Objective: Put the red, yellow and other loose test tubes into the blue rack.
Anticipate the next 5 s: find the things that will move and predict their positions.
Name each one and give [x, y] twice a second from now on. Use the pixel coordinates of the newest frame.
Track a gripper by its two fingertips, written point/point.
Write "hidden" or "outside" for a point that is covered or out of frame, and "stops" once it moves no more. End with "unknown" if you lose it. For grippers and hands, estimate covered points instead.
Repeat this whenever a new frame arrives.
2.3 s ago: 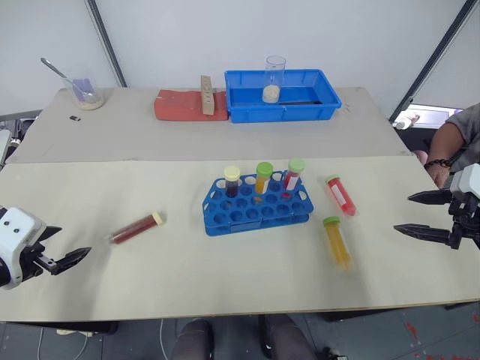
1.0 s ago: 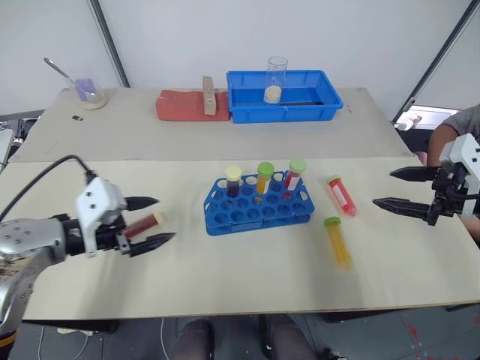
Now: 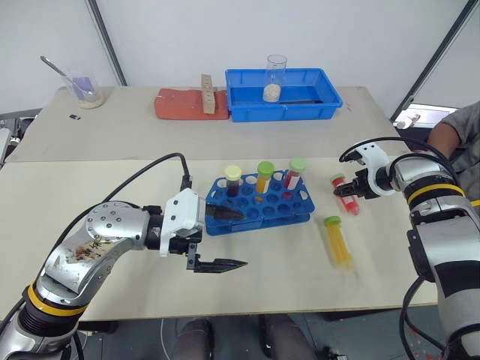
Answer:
red test tube with green cap: [346, 194] [360, 165] [338, 165] [309, 178] [300, 181] [300, 184] [302, 191] [304, 198] [303, 201] stops
left gripper: [245, 217]/[248, 263] [239, 210]/[243, 253] [238, 201]/[243, 243] [243, 201]/[248, 242] [244, 202]/[249, 243] [243, 202]/[250, 241] [242, 201]/[250, 241] [242, 201]/[250, 240] [237, 205]/[244, 246] [242, 215]/[246, 259] [247, 224]/[247, 271]
right gripper: [336, 188]/[333, 193] [351, 159]/[347, 162] [339, 157]/[326, 161] [315, 169]/[298, 174] [306, 172]/[290, 178] [307, 177]/[291, 182] [318, 188]/[296, 197] [328, 198]/[301, 211] [350, 208]/[318, 222] [344, 217]/[323, 227] [338, 226]/[328, 233]

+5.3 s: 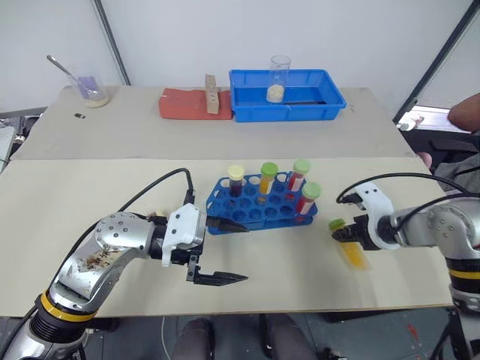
yellow test tube with green cap: [349, 245] [305, 235] [273, 190] [271, 190] [268, 196] [268, 199] [271, 205] [275, 206] stops
dark brown test tube with cream cap: [139, 227] hidden hidden hidden hidden hidden [137, 227] [140, 223] [141, 222] [150, 219] [194, 209]
left gripper: [250, 230]/[248, 278] [222, 213]/[223, 255] [220, 209]/[224, 250] [222, 209]/[226, 250] [217, 210]/[222, 249] [212, 207]/[219, 245] [186, 198]/[197, 232] [145, 202]/[157, 231] [148, 207]/[156, 226] [158, 208]/[163, 221] [198, 197]/[206, 210]
right gripper: [335, 232]/[331, 236] [302, 217]/[288, 227] [280, 173]/[259, 178] [280, 174]/[259, 177] [276, 179]/[256, 181] [277, 188]/[257, 195] [285, 207]/[265, 235] [287, 214]/[283, 255] [282, 216]/[280, 258] [281, 218]/[280, 262] [296, 227]/[291, 269]

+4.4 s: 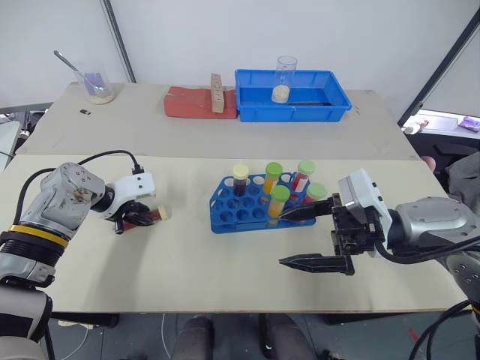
dark brown test tube with cream cap: [142, 220] [185, 211] [228, 201] [254, 196] [254, 195] [254, 195] [256, 194] [256, 195] [254, 198] [248, 204] [245, 212]
left gripper: [150, 210]/[155, 223] [190, 199]/[198, 212] [230, 189]/[241, 201] [254, 182]/[267, 194] [254, 182]/[267, 193] [249, 187]/[264, 204] [244, 193]/[263, 218] [249, 192]/[268, 210] [250, 193]/[266, 205] [245, 200]/[260, 212] [235, 200]/[250, 231]
right gripper: [278, 217]/[278, 261] [293, 225]/[289, 267] [308, 234]/[299, 274] [317, 239]/[305, 277] [318, 232]/[305, 269] [318, 225]/[304, 261] [317, 219]/[303, 255] [317, 217]/[301, 252] [316, 216]/[299, 250] [315, 217]/[298, 250] [316, 220]/[301, 256]

